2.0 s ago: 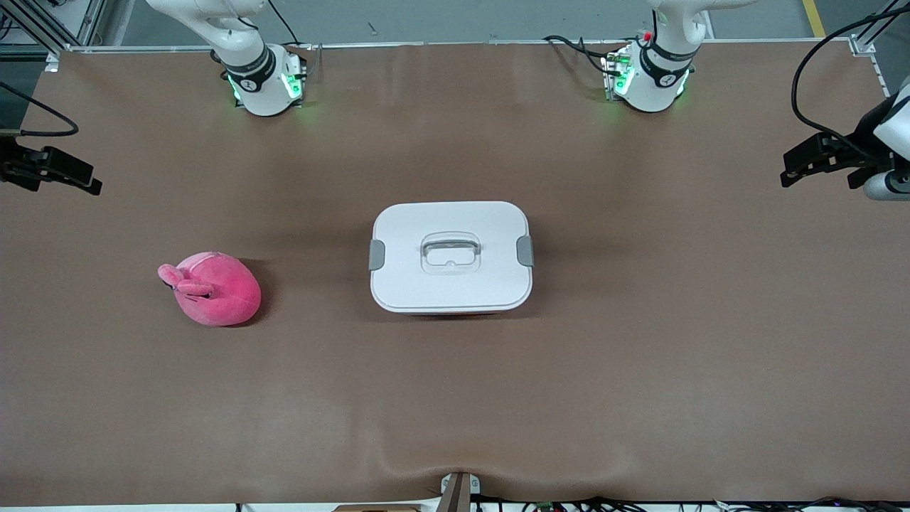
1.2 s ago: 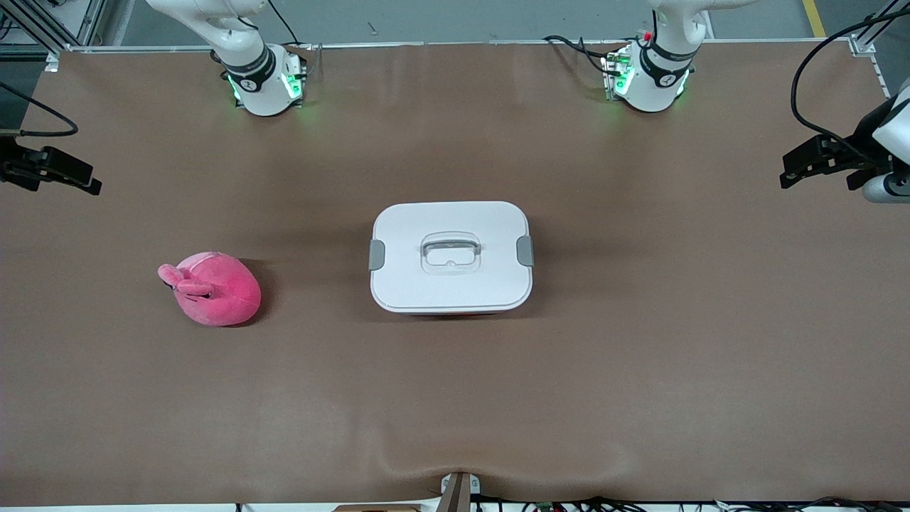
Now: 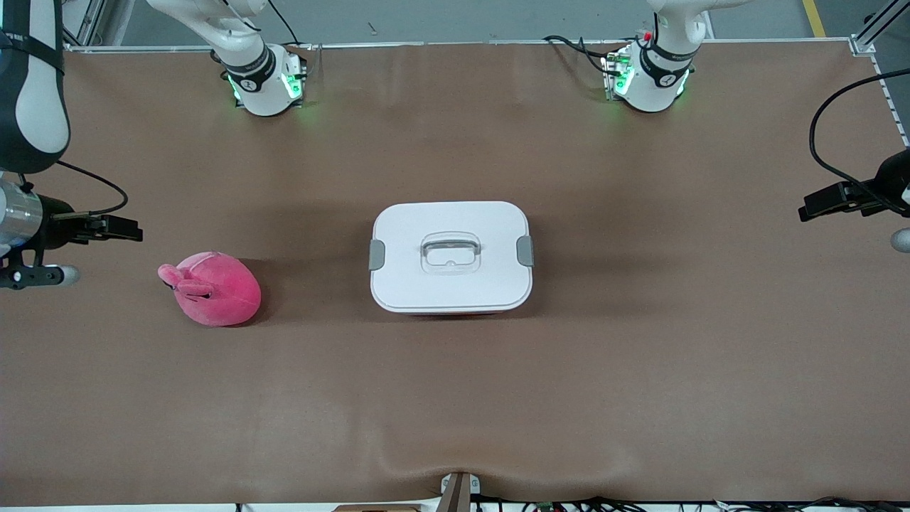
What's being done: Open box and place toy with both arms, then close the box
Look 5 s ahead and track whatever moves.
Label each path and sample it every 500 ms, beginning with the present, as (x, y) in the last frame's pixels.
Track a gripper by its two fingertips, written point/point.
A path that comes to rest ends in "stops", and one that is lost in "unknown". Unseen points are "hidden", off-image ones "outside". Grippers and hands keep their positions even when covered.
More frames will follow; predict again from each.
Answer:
robot's left gripper: (803, 217)/(859, 211) (769, 229)/(817, 208) (706, 248)/(746, 216) (664, 264)/(696, 226) (622, 275)/(645, 233) (580, 281)/(596, 237) (540, 279)/(549, 234) (505, 280)/(509, 236) (483, 273)/(480, 231) (459, 269)/(453, 228) (449, 270)/(448, 232)
robot's right gripper: (89, 240)/(139, 236) (104, 264)/(148, 238) (161, 277)/(196, 240) (169, 293)/(184, 247) (193, 293)/(203, 251) (195, 299)/(208, 260) (196, 308)/(210, 270) (187, 306)/(199, 279) (193, 297)/(195, 291) (195, 295)/(197, 290) (181, 273)/(185, 270)

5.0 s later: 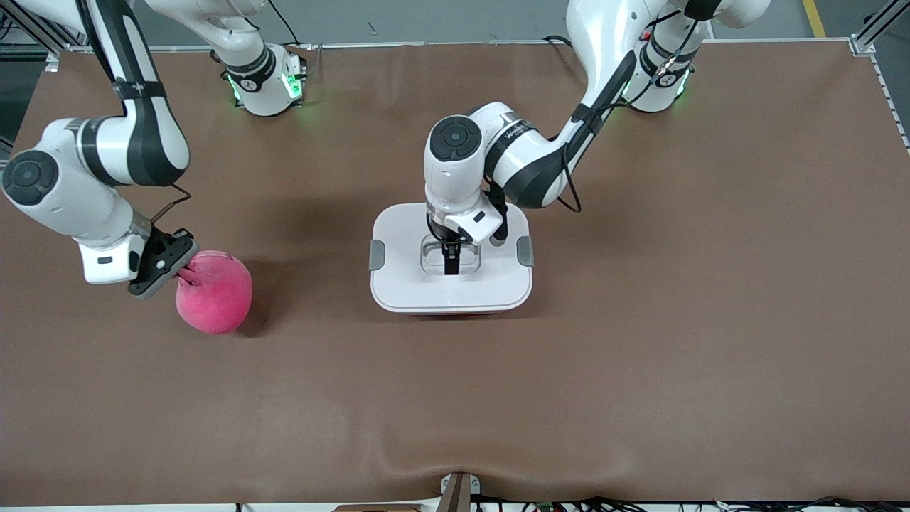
pink plush toy: (212, 292) (202, 272) (208, 256) (210, 240) (208, 234) (214, 233) (219, 233) (224, 232) (245, 229) (291, 229) (346, 237)
white box lid with grey handle: (451, 256) (451, 256) (451, 256) (451, 256) (451, 257) (451, 259) (452, 255) (454, 256) (491, 280) (566, 321) (633, 347)
robot's left gripper: (449, 269)/(448, 231) (452, 273)/(451, 239) (450, 266)/(450, 243) (450, 260)/(450, 248) (449, 255)/(449, 251) (449, 254)/(449, 251) (450, 252)/(450, 249) (451, 251)/(451, 248) (488, 276)/(488, 273) (564, 319)/(563, 316) (636, 345)/(635, 341)
robot's right gripper: (183, 275)/(187, 272) (171, 258)/(176, 256) (172, 238)/(177, 237) (173, 228)/(178, 229) (169, 219)/(174, 220) (177, 218)/(182, 220) (183, 217)/(187, 219) (186, 215)/(190, 217) (204, 211)/(207, 214) (249, 212)/(253, 215) (315, 222)/(320, 225)

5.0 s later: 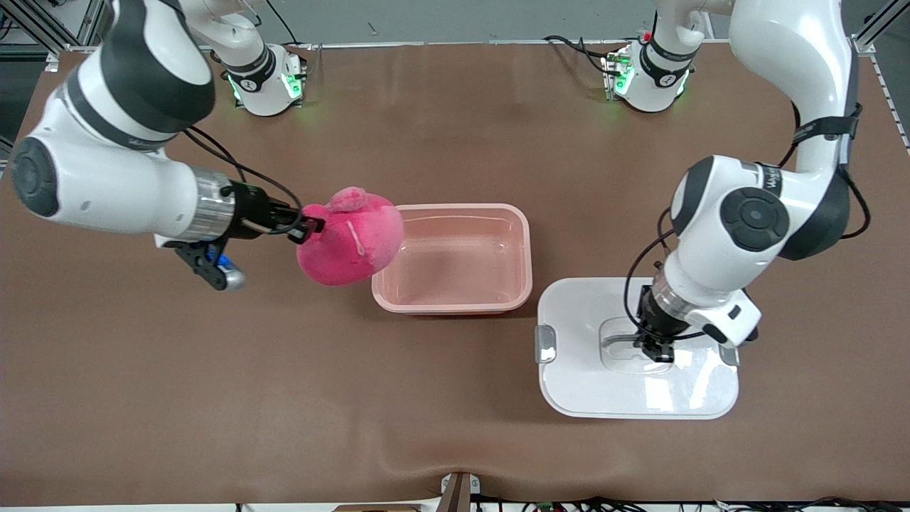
pink plush toy: (350, 238) (389, 235) (401, 241) (410, 250) (419, 257) (422, 260) (427, 263) (443, 265) (450, 265) (434, 264) (426, 262)
white box lid with grey handle: (637, 348) (671, 356) (675, 356) (674, 355) stops
robot's left gripper: (639, 346)/(638, 342) (674, 353)/(674, 350) stops
robot's right gripper: (319, 222)/(323, 225) (372, 219)/(378, 219) (391, 223)/(396, 222) (397, 237)/(402, 236) (408, 246)/(413, 245) (407, 258)/(412, 257) (415, 268)/(420, 267) (451, 270)/(456, 269) (476, 269)/(481, 269) (459, 274)/(478, 272) (450, 272)/(490, 268)

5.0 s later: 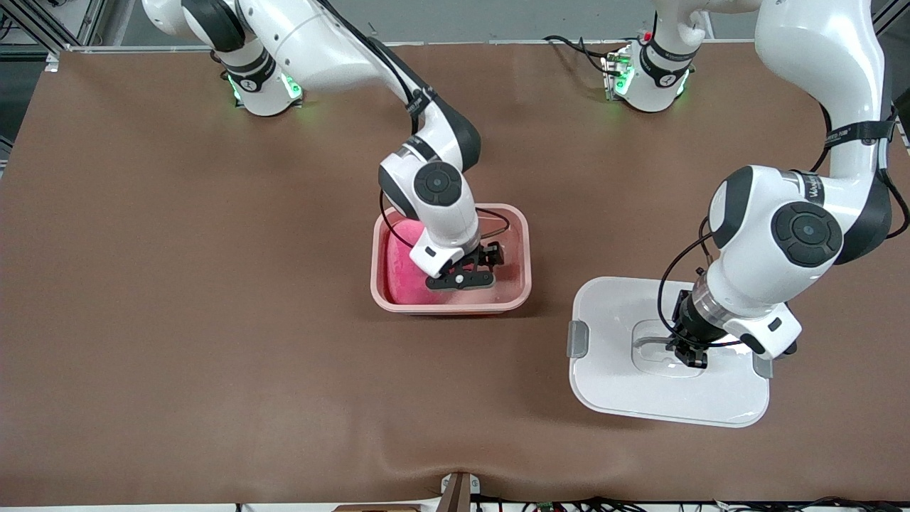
white box lid with grey handle: (670, 351) (670, 351) (653, 347) (636, 342) (602, 332) (562, 319) (523, 306) (494, 294) (468, 279) (456, 273) (452, 270)
robot's left gripper: (671, 349)/(671, 346) (671, 349)/(671, 346) (668, 348)/(668, 345) (642, 342)/(642, 338) (601, 328)/(601, 325) (556, 309)/(556, 306) (521, 301)/(521, 298) (492, 289)/(491, 286) (467, 275)/(467, 272) (454, 269)/(454, 267) (451, 266)/(450, 263)
robot's right gripper: (449, 272)/(489, 269) (414, 276)/(459, 275) (314, 280)/(361, 286) (221, 266)/(269, 267) (113, 243)/(160, 240) (57, 205)/(113, 198) (33, 169)/(91, 166) stops

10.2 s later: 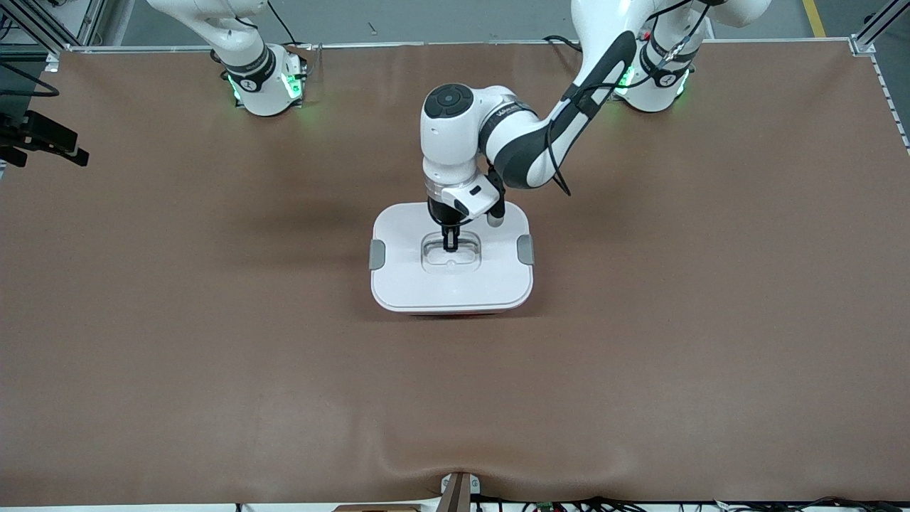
robot's left gripper: (450, 250)/(450, 248) (451, 258)/(451, 238) (448, 257)/(449, 222) (478, 272)/(481, 234) (520, 296)/(526, 256) (576, 311)/(587, 269) (640, 323)/(659, 282) (703, 311)/(740, 279) (755, 234)/(805, 211) (773, 175)/(833, 163) (783, 168)/(845, 161)

